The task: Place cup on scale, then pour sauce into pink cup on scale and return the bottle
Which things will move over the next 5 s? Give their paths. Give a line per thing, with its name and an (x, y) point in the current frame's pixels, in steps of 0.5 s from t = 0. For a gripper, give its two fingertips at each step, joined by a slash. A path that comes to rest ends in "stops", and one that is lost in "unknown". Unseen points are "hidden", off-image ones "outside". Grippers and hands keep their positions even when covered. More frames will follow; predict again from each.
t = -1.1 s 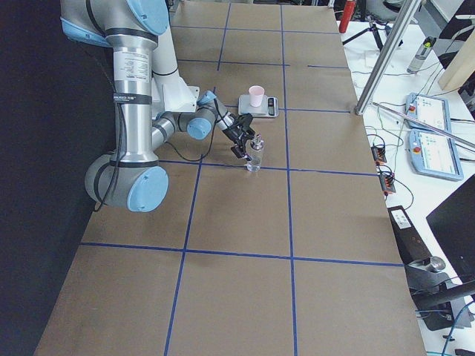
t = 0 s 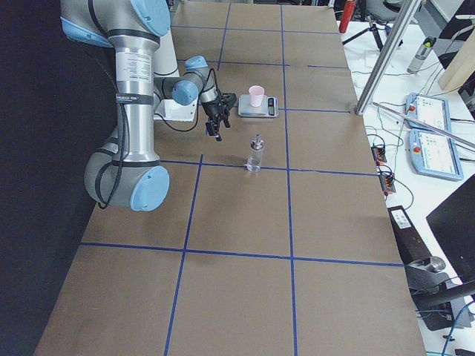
robot's right gripper: (225, 126)/(217, 138) (227, 103)/(219, 115) (243, 94)/(239, 107) (265, 105)/(265, 120) (281, 137)/(287, 156) (282, 185)/(291, 208) (280, 192)/(289, 215) (270, 208)/(276, 232) (263, 216)/(266, 241) (264, 223)/(267, 249) (264, 229)/(267, 256)

